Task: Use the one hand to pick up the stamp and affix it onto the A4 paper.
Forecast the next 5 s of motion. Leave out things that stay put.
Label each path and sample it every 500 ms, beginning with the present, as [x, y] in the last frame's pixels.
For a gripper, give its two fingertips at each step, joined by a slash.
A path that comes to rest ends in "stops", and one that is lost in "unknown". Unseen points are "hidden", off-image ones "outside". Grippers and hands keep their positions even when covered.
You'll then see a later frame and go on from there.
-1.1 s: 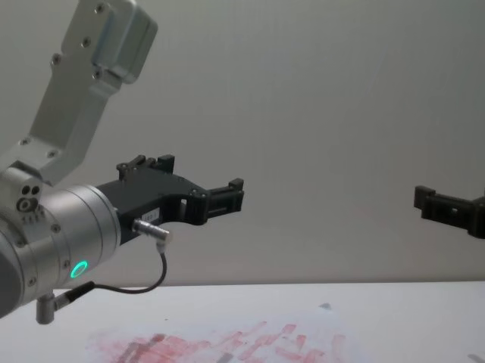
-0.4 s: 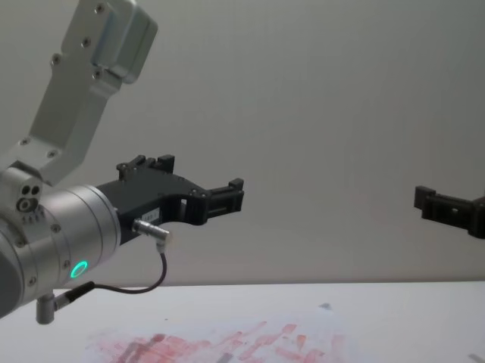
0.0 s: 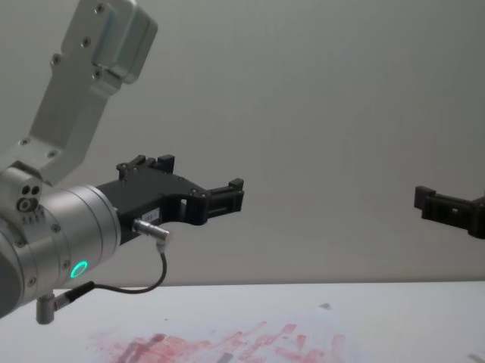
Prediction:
brown wooden stamp: hidden hidden hidden hidden hidden hidden hidden hidden hidden [419, 286] [368, 324]
robot's right gripper: [412, 201]/[479, 189] [455, 230]/outside outside outside outside outside outside outside [469, 302]/[483, 297] [390, 257]/[403, 252] [343, 306]/[354, 300]

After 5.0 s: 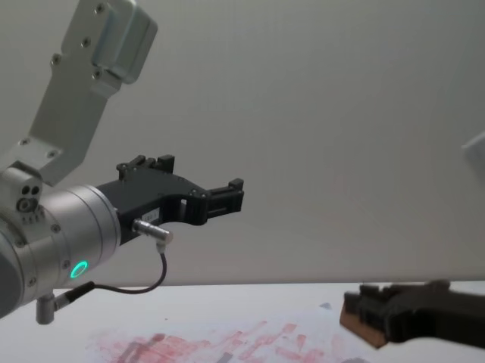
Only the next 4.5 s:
brown wooden stamp: [368, 324] [344, 359] [339, 341] [364, 296] [436, 283] [483, 302] hidden hidden hidden hidden
robot's right gripper: [343, 306]/[354, 300] [320, 346]/[330, 338] [312, 330]/[323, 323] [336, 270]/[348, 265] [420, 262]/[434, 257] outside outside outside outside outside

